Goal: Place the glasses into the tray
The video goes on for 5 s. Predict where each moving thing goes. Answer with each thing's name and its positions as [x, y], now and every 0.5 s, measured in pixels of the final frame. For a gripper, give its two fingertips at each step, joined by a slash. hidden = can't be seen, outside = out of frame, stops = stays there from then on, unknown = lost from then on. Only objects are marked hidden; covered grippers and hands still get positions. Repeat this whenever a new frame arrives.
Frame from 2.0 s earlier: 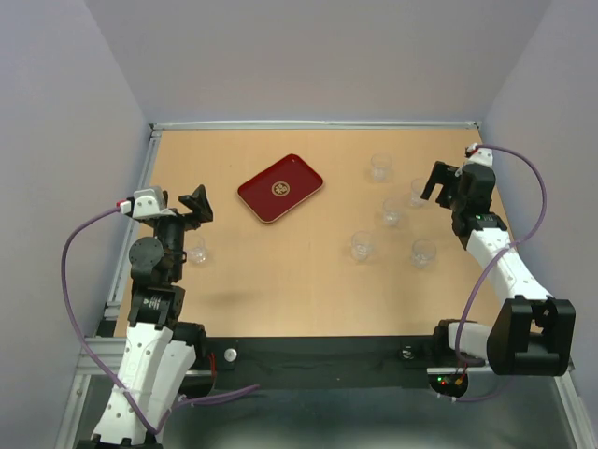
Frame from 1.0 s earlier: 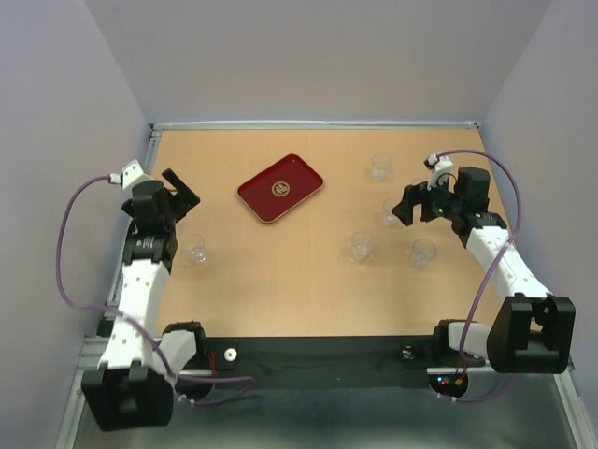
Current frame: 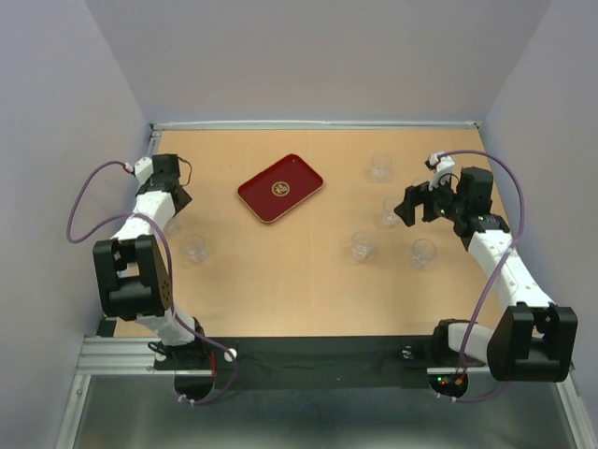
clear glass: [171, 223] [170, 221] [232, 163] [258, 163] [285, 164] [292, 164] stops
clear glass: [362, 246] [362, 246] [362, 246] [362, 246] [362, 246] [362, 246] [362, 246] [362, 246] [362, 246] [362, 246] [354, 236]
robot's left gripper: [164, 216]/[178, 204] [172, 212]/[173, 211] [236, 158]/[237, 158] [293, 158]/[294, 158] [298, 161]/[300, 161] [291, 152]/[312, 154] [244, 132]/[277, 134] [188, 185]/[225, 183] [179, 193]/[216, 190] stops
robot's right gripper: [395, 208]/[420, 197] [395, 208]/[421, 196] [396, 208]/[421, 195] [396, 208]/[421, 195] [396, 208]/[421, 195] [396, 208]/[422, 195] [384, 229]/[400, 205] [355, 236]/[361, 210] [359, 243]/[366, 220] [364, 241]/[366, 235] [355, 221]/[355, 221]

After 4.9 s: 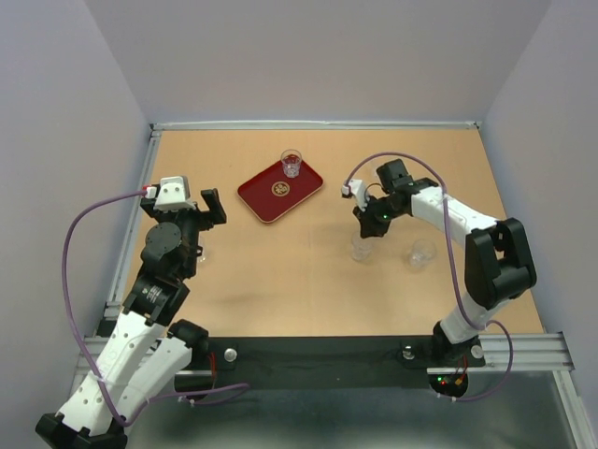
clear glass: [362, 246] [324, 198] [306, 183] [306, 174] stops
clear glass: [195, 249] [195, 249] [195, 249] [195, 249] [195, 249] [195, 249] [195, 249] [195, 249] [196, 249] [198, 250] [203, 233]
robot's left gripper: [178, 193]/[215, 189] [174, 194]/[211, 189] [173, 194]/[211, 189] [174, 194]/[211, 189] [174, 194]/[211, 189] [178, 194]/[215, 189] [204, 218]/[228, 200] [197, 234]/[210, 219] [195, 233]/[203, 223] [200, 240]/[206, 233] [209, 231]/[211, 230]
robot's right gripper: [362, 236]/[362, 235] [330, 191]/[330, 191] [315, 177]/[315, 177] [315, 167]/[315, 167] [312, 166]/[318, 164] [310, 158]/[332, 147] [345, 220]/[363, 196] [361, 227]/[379, 207] [364, 225]/[382, 205] stops

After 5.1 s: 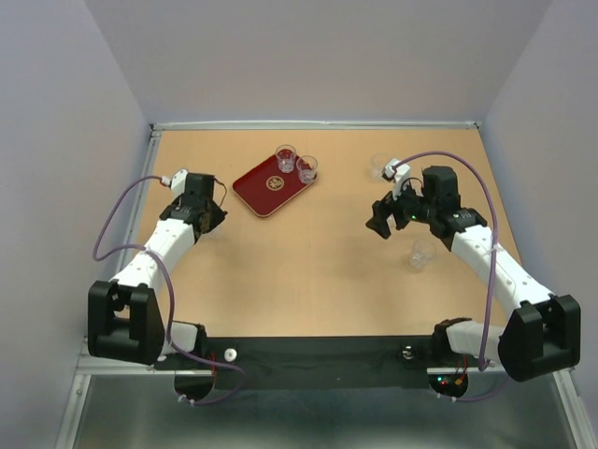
clear glass: [205, 227] [248, 169] [264, 169] stops
clear glass: [392, 211] [392, 211] [392, 211] [392, 211] [392, 211] [392, 211] [392, 211] [392, 211] [389, 212] [349, 196] [306, 189]
robot's left gripper: [216, 219]/[217, 218] [255, 165]/[257, 165] [277, 165]/[279, 165] [272, 166]/[276, 166] [270, 160]/[282, 160] [231, 157]/[255, 160] [194, 188]/[224, 188] stops
robot's right gripper: [366, 223]/[385, 203] [368, 222]/[387, 202] [368, 222]/[387, 202] [369, 222]/[387, 202] [371, 220]/[390, 201] [384, 215]/[406, 199] [390, 209]/[411, 203] [397, 207]/[406, 205] [398, 207]/[398, 207] [357, 184]/[357, 183] [309, 183]/[309, 182]

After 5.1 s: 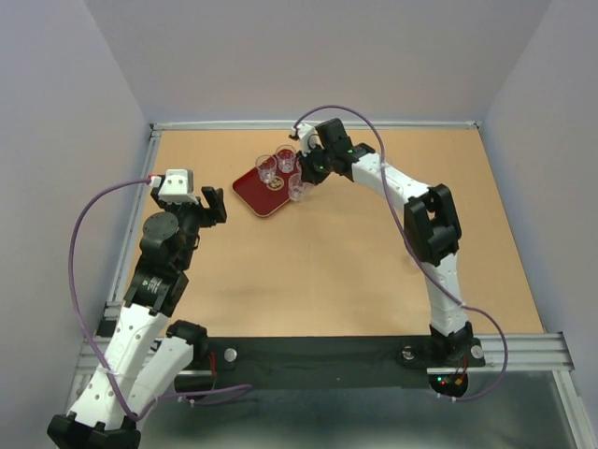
clear glass: [298, 188] [289, 178] [287, 180] [287, 180] [287, 180] hidden hidden hidden [287, 180] stops
robot's left gripper: [190, 188]/[220, 188] [189, 188]/[219, 188] [189, 188]/[219, 188] [190, 187]/[220, 187] [211, 184]/[240, 190] [287, 184]/[308, 191] [346, 162]/[367, 160] [363, 161]/[382, 158] [361, 162]/[379, 159] [363, 164]/[373, 162] [362, 163]/[368, 163]
robot's right gripper: [304, 179]/[304, 178] [293, 172]/[294, 172] [287, 174]/[295, 167] [283, 164]/[291, 157] [320, 171]/[328, 162] [396, 200]/[406, 194] [412, 200]/[423, 197] [419, 198]/[429, 196] stops

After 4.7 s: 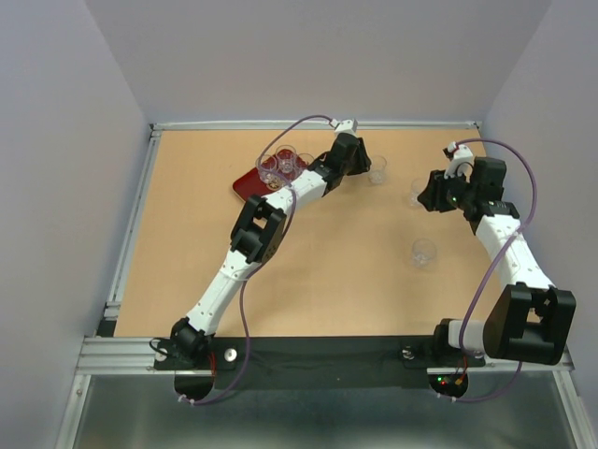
clear glass: [377, 170] [374, 168] [372, 158] [345, 162] [300, 186] [252, 189] [249, 187] stops
robot's left gripper: [361, 163]/[370, 162] [367, 163]/[367, 163] [366, 154]/[366, 154] [339, 151]/[339, 151] [291, 177]/[291, 177] [238, 186]/[238, 186] [243, 179]/[243, 179] [238, 179]/[238, 179] [233, 178]/[248, 175] [222, 165]/[247, 158] [213, 157]/[242, 154]

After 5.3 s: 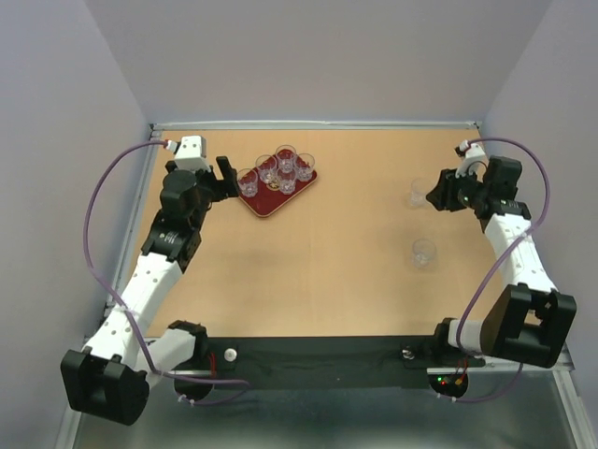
clear glass: [420, 193] [420, 193] [420, 193] [417, 194] [396, 187] [343, 190] [305, 200] [291, 194] [274, 196] [265, 194] [267, 190]
robot's left gripper: [203, 172]/[234, 170] [198, 177]/[230, 177] [197, 177]/[229, 177] [197, 177]/[229, 177] [195, 178]/[228, 178] [184, 179]/[217, 176] [173, 180]/[208, 175] stops
robot's right gripper: [427, 196]/[439, 193] [429, 191]/[440, 191] [429, 188]/[438, 189] [430, 192]/[431, 192] [405, 180]/[406, 180] [348, 179]/[348, 179] [307, 192]/[307, 191] [292, 182]/[292, 182] [273, 186]/[273, 186] [273, 187]/[273, 187] [270, 183]/[276, 176]

